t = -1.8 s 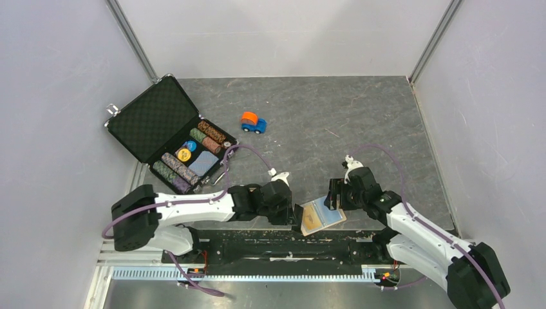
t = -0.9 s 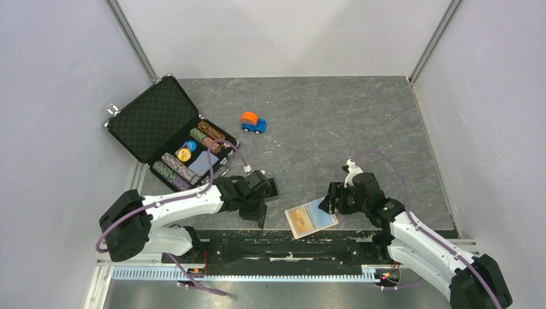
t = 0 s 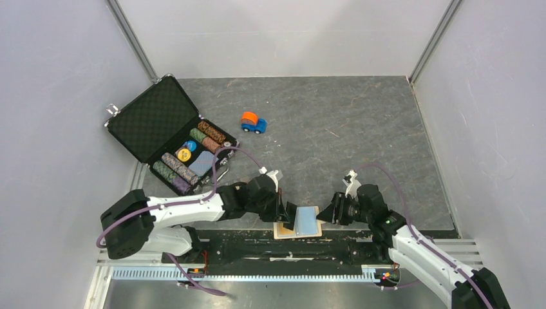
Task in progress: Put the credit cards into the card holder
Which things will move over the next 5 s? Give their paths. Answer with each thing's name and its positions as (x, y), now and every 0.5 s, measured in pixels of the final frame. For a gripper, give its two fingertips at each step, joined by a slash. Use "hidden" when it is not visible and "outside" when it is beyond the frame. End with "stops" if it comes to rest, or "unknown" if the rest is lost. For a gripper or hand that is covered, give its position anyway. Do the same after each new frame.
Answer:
robot's left gripper: (289, 220)/(289, 220) (288, 224)/(288, 224) (293, 221)/(293, 221) (293, 224)/(293, 224) (295, 225)/(295, 225) (299, 225)/(299, 225) (298, 229)/(312, 227) (292, 229)/(310, 230) (285, 228)/(305, 233) (288, 227)/(303, 231) (297, 225)/(314, 230)

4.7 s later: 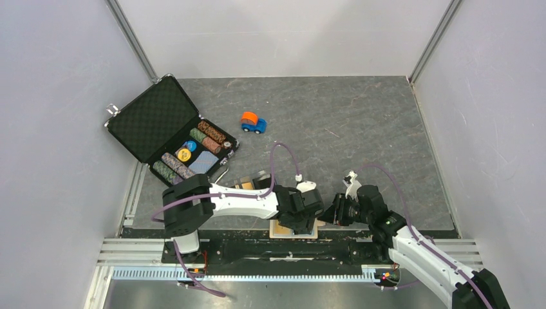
tan card holder with blue sleeves: (293, 223) (298, 222) (302, 221) (305, 220) stops
robot's left gripper: (293, 226)/(309, 231) (295, 224)/(314, 229) (275, 217)/(292, 219) (272, 219)/(283, 219) (285, 221)/(295, 220) (285, 220)/(293, 220) (289, 221)/(293, 220) (290, 219)/(298, 218) (283, 221)/(291, 220) (284, 220)/(299, 221) (284, 221)/(297, 222)
robot's right gripper: (319, 218)/(322, 218) (320, 219)/(322, 219) (323, 216)/(323, 216) (324, 208)/(337, 207) (318, 206)/(327, 205) (309, 222)/(309, 222) (308, 225)/(308, 225) stops

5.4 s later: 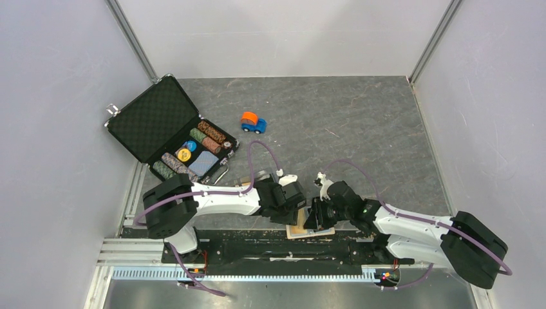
robot's left gripper: (285, 221)/(296, 223) (289, 219)/(298, 220) (289, 221)/(298, 222) (293, 220)/(298, 221) (293, 220)/(305, 223) (290, 219)/(305, 223) (290, 224)/(303, 228) (294, 223)/(298, 224) (302, 222)/(302, 222) (293, 215)/(299, 216) (289, 214)/(306, 219)
robot's right gripper: (304, 226)/(307, 225) (302, 226)/(308, 224) (303, 226)/(306, 225) (304, 226)/(305, 225) (304, 226)/(306, 225) (305, 226)/(307, 226) (305, 226)/(307, 226) (305, 226)/(306, 226) (305, 225)/(306, 224) (304, 214)/(309, 213) (313, 216)/(319, 214)

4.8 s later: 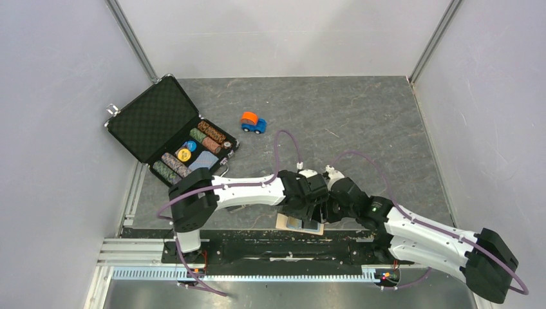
robot's left gripper: (290, 215)/(305, 219) (292, 216)/(307, 221) (299, 217)/(315, 222) (314, 218)/(330, 224) (313, 219)/(330, 225) (302, 218)/(319, 224) (282, 216)/(299, 220) (268, 190)/(281, 186) (246, 186)/(260, 182) (252, 190)/(264, 187) (258, 189)/(265, 188)
robot's right gripper: (311, 216)/(317, 215) (315, 215)/(321, 214) (319, 210)/(325, 209) (321, 210)/(327, 209) (326, 204)/(336, 203) (322, 209)/(332, 207) (314, 210)/(324, 209) (300, 203)/(311, 200) (287, 199)/(299, 195) (277, 192)/(290, 189) (276, 191)/(289, 187)

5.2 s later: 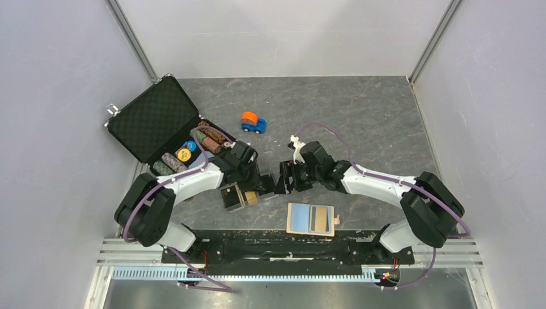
robot's left gripper: (260, 189)/(264, 188) (262, 186)/(264, 185) (267, 181)/(267, 181) (260, 184)/(268, 183) (255, 193)/(265, 192) (265, 193)/(265, 193) (262, 190)/(272, 191) (262, 189)/(270, 189) (266, 189)/(266, 189) (273, 185)/(273, 185) (261, 189)/(270, 186)

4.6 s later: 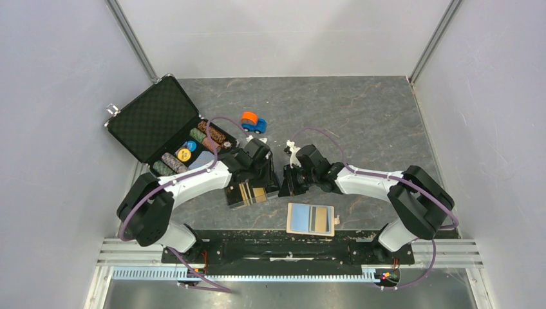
robot's right gripper: (279, 194)/(280, 194) (280, 194)/(280, 194) (280, 194)/(281, 194) (280, 194)/(281, 194) (280, 194)/(281, 194) (280, 194)/(281, 194) (280, 195)/(281, 195) (280, 195)/(281, 195) (280, 195)/(281, 195) (282, 184)/(290, 182) (279, 178)/(282, 177)

